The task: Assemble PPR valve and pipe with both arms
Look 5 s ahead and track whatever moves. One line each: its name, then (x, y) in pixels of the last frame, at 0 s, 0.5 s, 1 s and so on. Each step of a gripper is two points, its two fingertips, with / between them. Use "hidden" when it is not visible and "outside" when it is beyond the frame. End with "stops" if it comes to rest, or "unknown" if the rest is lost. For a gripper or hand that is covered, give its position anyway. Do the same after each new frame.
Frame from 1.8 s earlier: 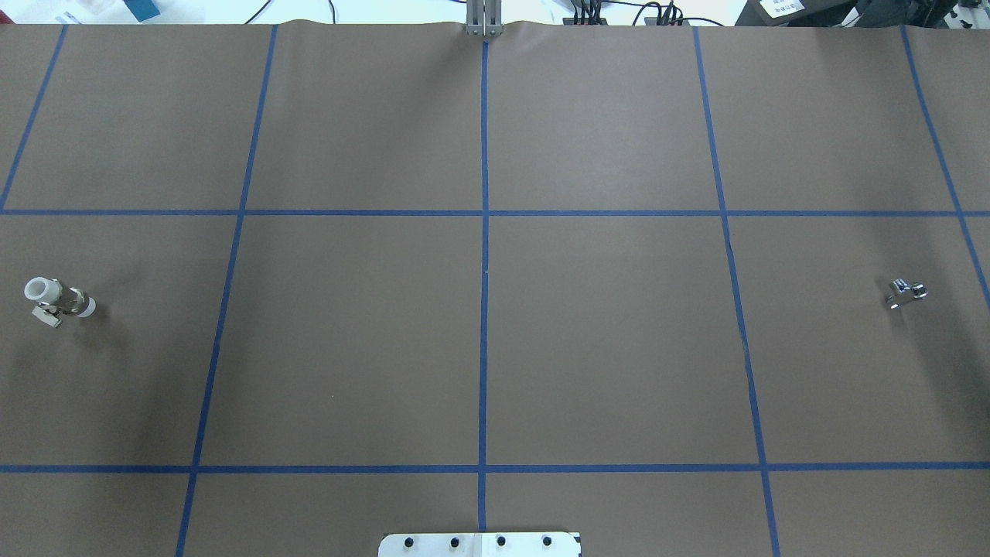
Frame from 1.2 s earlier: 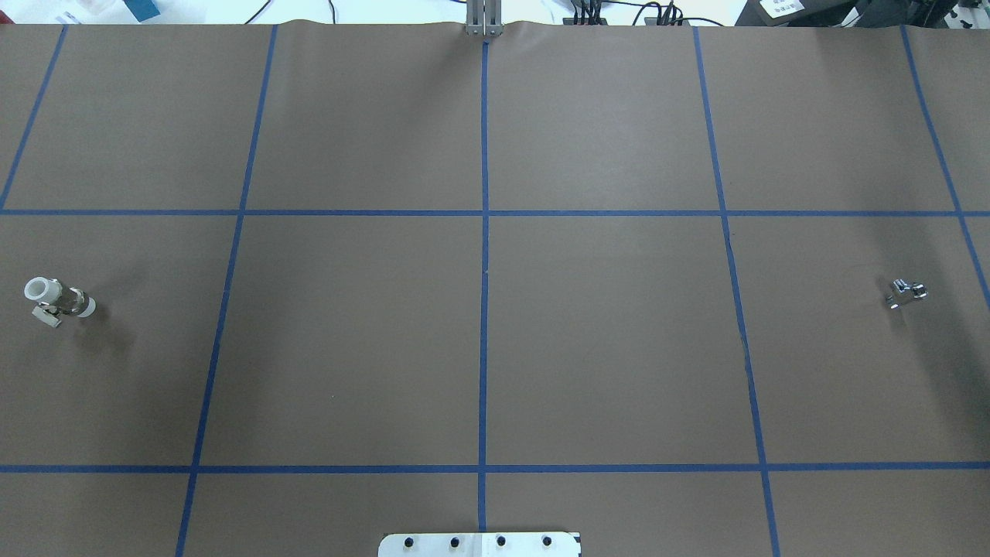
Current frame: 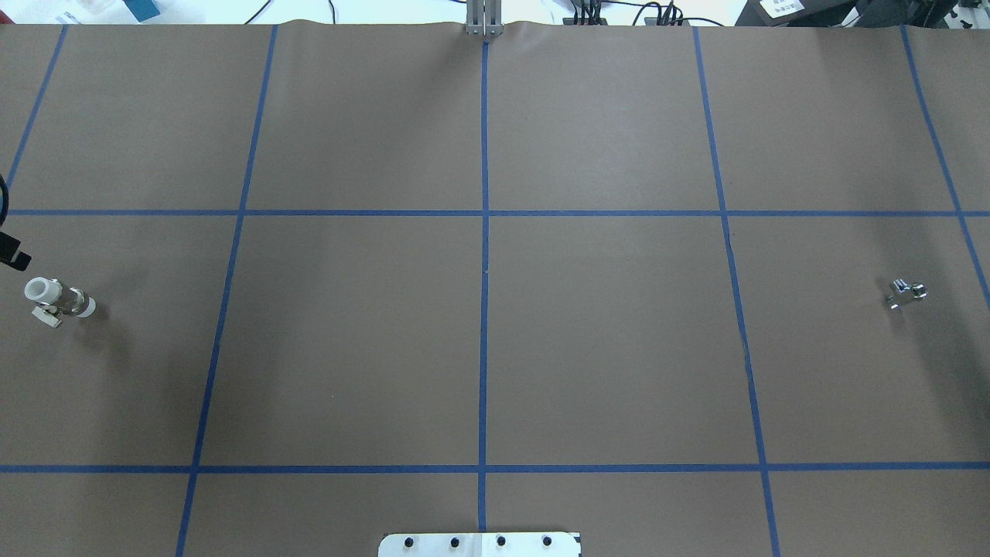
white PPR valve: (60, 300) (60, 300) (60, 300) (62, 299) (121, 295) (258, 291) (388, 280) (475, 263) (495, 254) (491, 253) (487, 253)
robot's left gripper: outside/(24, 262) (1, 270)/(56, 281) (26, 286)/(81, 296) (41, 292)/(75, 298) (57, 280)/(86, 285) (188, 260)/(221, 260) (391, 279)/(424, 276) (467, 260)/(498, 256) (480, 250)/(510, 247) (475, 250)/(503, 247) (472, 251)/(501, 248)

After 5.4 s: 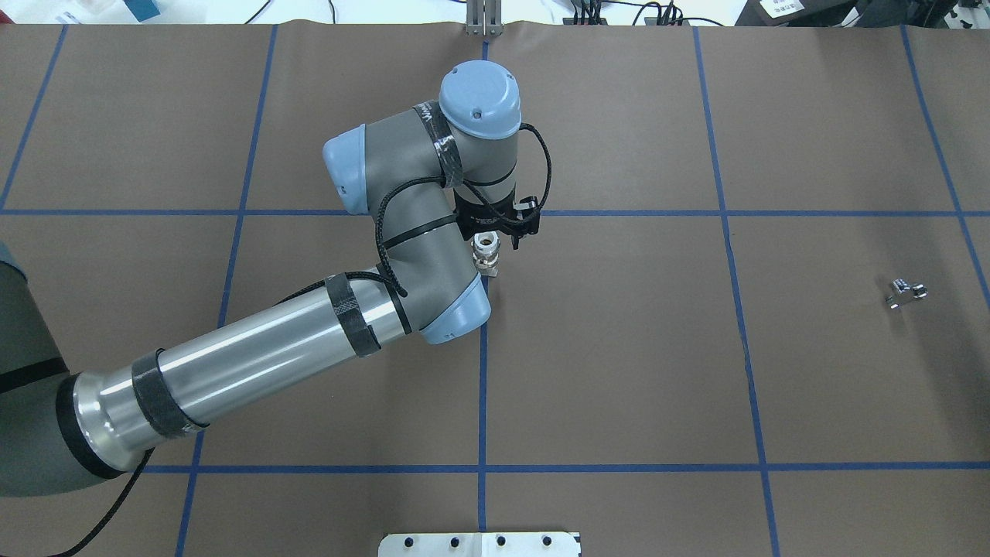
small chrome pipe fitting: (905, 292) (905, 292) (905, 292) (905, 292) (905, 292) (905, 292) (905, 292) (905, 292) (905, 292) (903, 281) (885, 234)
robot's left gripper: (462, 251)/(510, 246) (447, 244)/(505, 237) (319, 236)/(383, 235) (188, 222)/(257, 231) (172, 221)/(241, 231) (172, 221)/(240, 231) (172, 221)/(241, 231) (172, 221)/(241, 231) (172, 221)/(240, 231) (171, 222)/(240, 232) (149, 225)/(217, 238)
robot's right gripper: outside outside (927, 192)/(983, 185) (864, 237)/(917, 224) (882, 270)/(931, 254) (891, 285)/(935, 270) (894, 297)/(925, 286) (892, 303)/(923, 293) (895, 303)/(919, 295) (894, 297)/(907, 292) (887, 247)/(901, 244)

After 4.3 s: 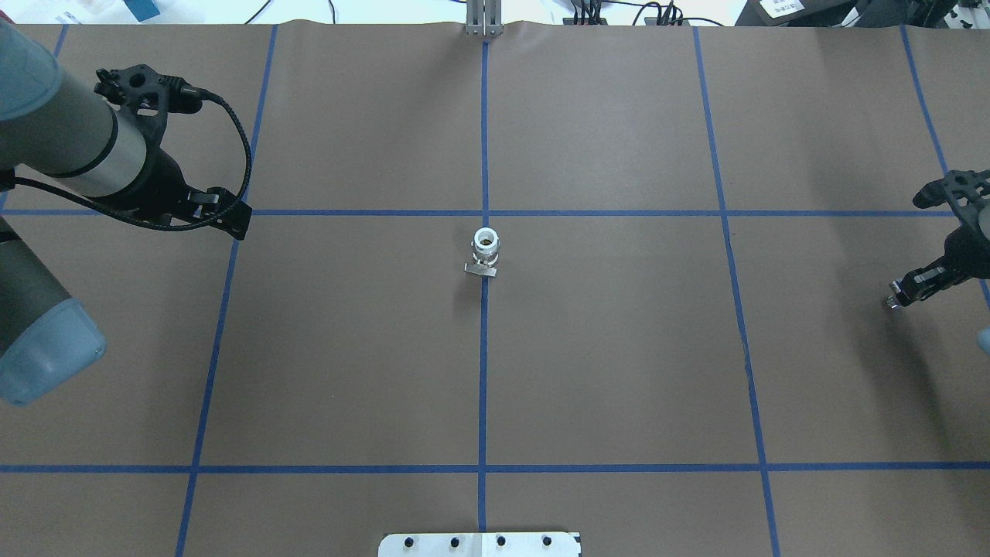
small chrome pipe fitting: (905, 292) (901, 267) (856, 192) (729, 169) (640, 199) (557, 220) (508, 218) (491, 215) (486, 215) (480, 215) (476, 215)
robot's left gripper: (171, 222)/(240, 232) (166, 225)/(235, 235) (101, 218)/(169, 236) (9, 186)/(81, 205) outside/(38, 207) outside/(31, 217) stops
robot's right gripper: (898, 301)/(911, 296) (894, 279)/(907, 275) (848, 192)/(864, 189) (703, 179)/(722, 178) (577, 227)/(597, 225) (529, 242)/(548, 239) (498, 232)/(517, 229) (486, 229)/(504, 226) (480, 226)/(498, 223) (473, 227)/(491, 224) (473, 231)/(491, 228)

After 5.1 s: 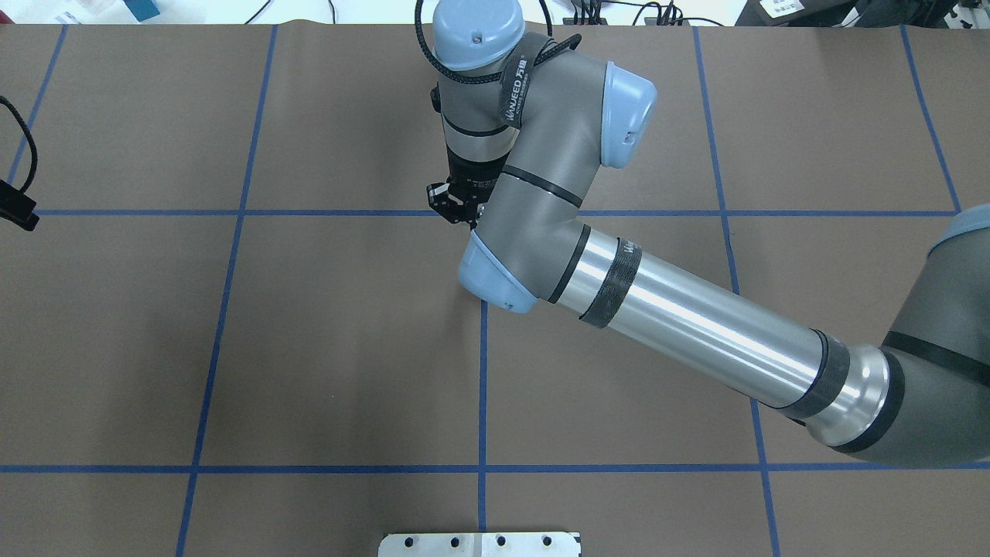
robot's right gripper: (474, 231)/(492, 229) (475, 232)/(493, 229) (476, 234)/(494, 232) (475, 238)/(493, 235) (475, 241)/(493, 238) (476, 241)/(493, 238) (474, 240)/(491, 237) (472, 241)/(495, 237) (471, 243)/(502, 237) (459, 232)/(507, 226) (482, 162)/(554, 159)

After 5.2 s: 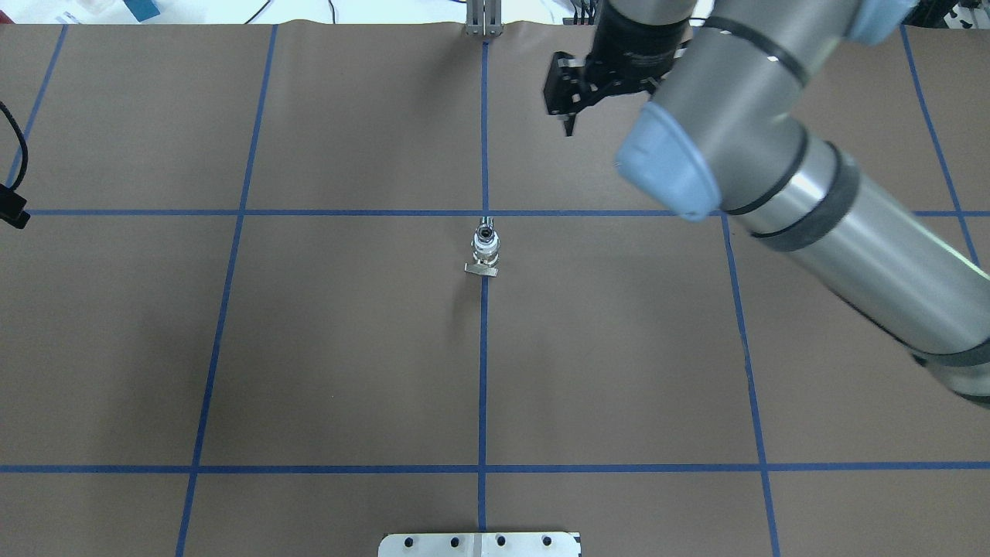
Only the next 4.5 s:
robot's left gripper: outside/(20, 220) outside outside outside outside outside outside outside stops
robot's right gripper: (575, 130)/(648, 122) (880, 106)/(939, 85) outside outside outside outside outside stops

